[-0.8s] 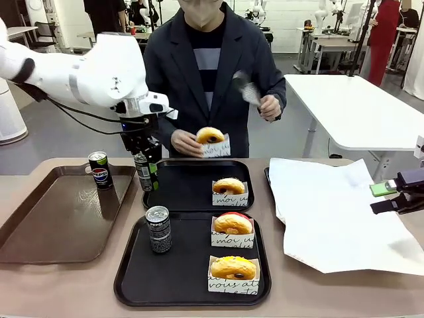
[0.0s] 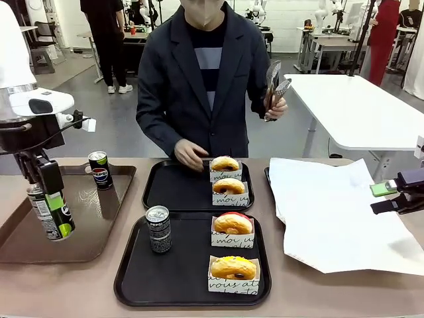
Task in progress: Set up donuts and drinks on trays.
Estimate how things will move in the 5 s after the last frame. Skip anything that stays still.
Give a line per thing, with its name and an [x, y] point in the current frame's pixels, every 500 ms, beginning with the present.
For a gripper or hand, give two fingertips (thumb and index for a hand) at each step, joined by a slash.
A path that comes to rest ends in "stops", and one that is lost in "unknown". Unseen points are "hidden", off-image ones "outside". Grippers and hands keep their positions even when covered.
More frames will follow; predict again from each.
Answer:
black and green Pepsi can: [51, 211] [60, 207] [135, 158] [150, 162] [162, 168] [166, 170] stops
hand on the right: [266, 101]/[274, 105] [254, 103]/[261, 108] [240, 103]/[246, 108] [238, 105]/[244, 110] [248, 107]/[254, 113] stops
robot's left gripper: [58, 207]/[47, 199] [66, 204]/[56, 196] [141, 156]/[129, 151] [157, 161]/[145, 154] [168, 169]/[157, 161] [175, 171]/[158, 160] [178, 167]/[160, 156] [161, 154]/[140, 145] [119, 177]/[94, 167] [98, 184]/[72, 175] [100, 173]/[75, 166]

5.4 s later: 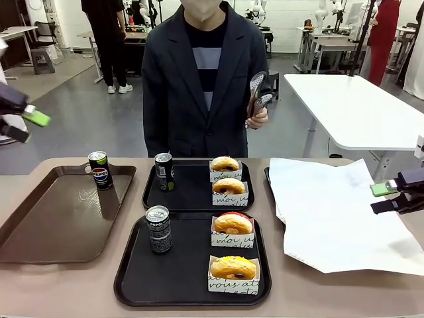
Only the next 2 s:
robot's left gripper: [45, 125]/[29, 140] [10, 134]/[11, 165] [11, 137]/[10, 168] [3, 148]/[8, 183] outside/[7, 184]

